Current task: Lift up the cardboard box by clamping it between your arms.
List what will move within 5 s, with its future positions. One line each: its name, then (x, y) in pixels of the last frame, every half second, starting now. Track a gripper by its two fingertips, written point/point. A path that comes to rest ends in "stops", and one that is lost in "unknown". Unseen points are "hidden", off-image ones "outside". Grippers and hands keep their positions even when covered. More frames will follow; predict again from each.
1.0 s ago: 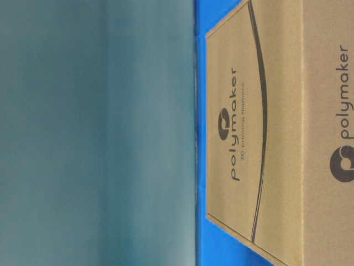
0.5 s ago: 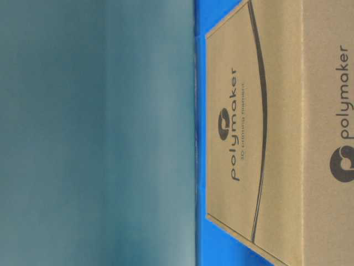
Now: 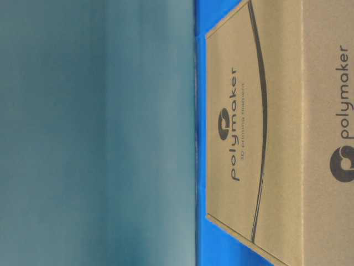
brown Polymaker cardboard box: (287, 131) (287, 131) (287, 131) (287, 131) (287, 130) (287, 130) (189, 127) (92, 124) (12, 121) (4, 116) (26, 118)
left gripper: outside outside outside (274, 252)/(282, 262) (271, 243)/(282, 255) (271, 243)/(282, 255) outside outside outside outside outside

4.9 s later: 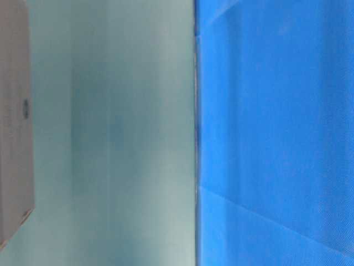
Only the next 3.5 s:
brown Polymaker cardboard box: (8, 116) (96, 124) (191, 129) (255, 130) (279, 129) (284, 129) stops
left gripper: outside (113, 237)/(122, 254) (172, 237)/(182, 252) (232, 238)/(244, 250) (259, 239)/(272, 251) outside outside outside
right gripper: outside (124, 10)/(133, 1) (173, 11)/(183, 2) (227, 13)/(238, 3) (257, 14)/(268, 3) outside outside outside

